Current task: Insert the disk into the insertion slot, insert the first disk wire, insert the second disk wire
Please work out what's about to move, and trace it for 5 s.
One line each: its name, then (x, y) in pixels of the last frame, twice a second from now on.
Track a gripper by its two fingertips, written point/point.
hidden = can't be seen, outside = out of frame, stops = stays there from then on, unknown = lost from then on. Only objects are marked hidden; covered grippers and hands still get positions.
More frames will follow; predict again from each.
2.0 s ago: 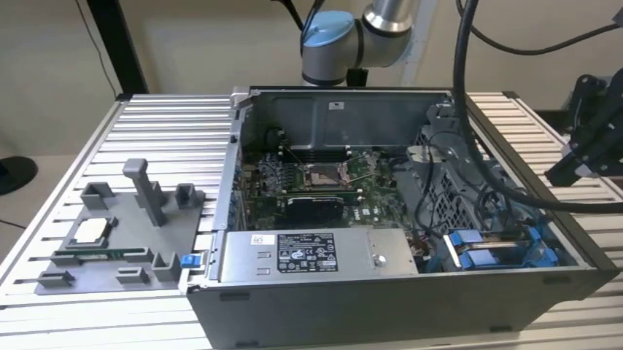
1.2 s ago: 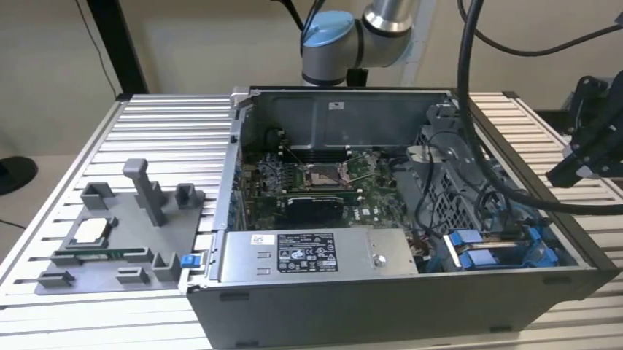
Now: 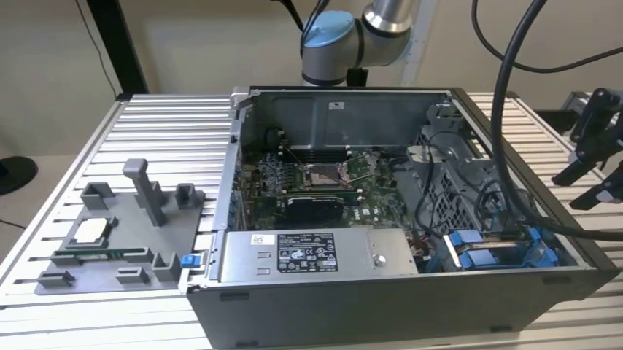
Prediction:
gripper: (555, 157)/(602, 219) (556, 161)/(603, 222) (557, 164)/(603, 226) (558, 175)/(604, 239) (554, 181)/(598, 245) (549, 185)/(593, 249) (546, 185)/(589, 249) (543, 185)/(584, 249) (540, 185)/(580, 249) (538, 184)/(576, 247) (537, 182)/(572, 245)

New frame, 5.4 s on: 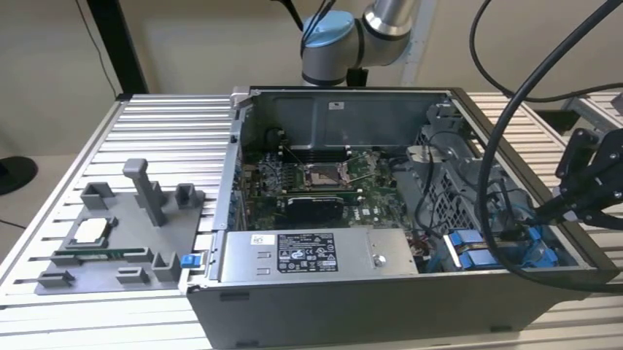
dark disk cable with connector: (510, 208) (510, 208) (510, 207) (510, 206) (509, 204) (506, 202) (502, 200) (497, 197) (491, 195) stops
gripper: (543, 213)/(545, 218) (543, 216)/(543, 216) (543, 216)/(543, 216) (543, 216)/(543, 216) (546, 210)/(546, 210) (544, 203)/(544, 203) (538, 199)/(538, 199) (528, 196)/(528, 196) (517, 196)/(517, 196) (506, 197)/(506, 197) (507, 201)/(507, 201)

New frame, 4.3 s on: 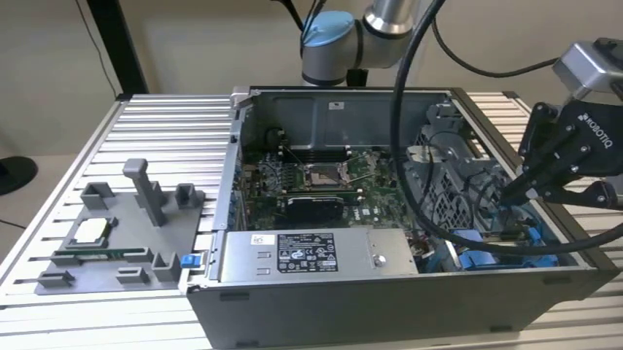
gripper: (509, 197)/(509, 197) (506, 199)/(506, 199) (509, 203)/(509, 203) (510, 207)/(510, 207) (507, 209)/(507, 209) (506, 211)/(506, 211) (507, 211)/(507, 211) (505, 213)/(505, 213) (505, 213)/(505, 213) (503, 216)/(503, 216) (500, 218)/(500, 218)

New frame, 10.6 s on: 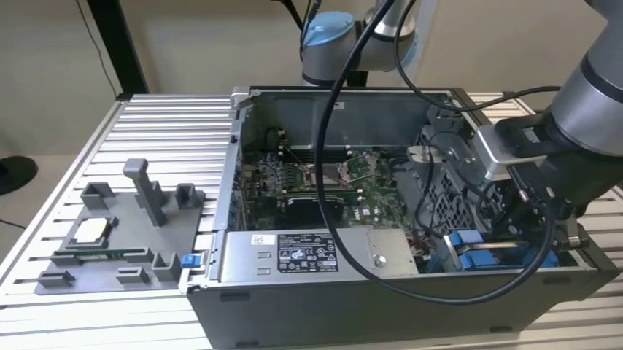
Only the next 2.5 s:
gripper: (500, 227)/(500, 227) (499, 228)/(499, 228) (491, 196)/(519, 254) (498, 181)/(532, 245) (507, 167)/(543, 232) (512, 158)/(551, 224)

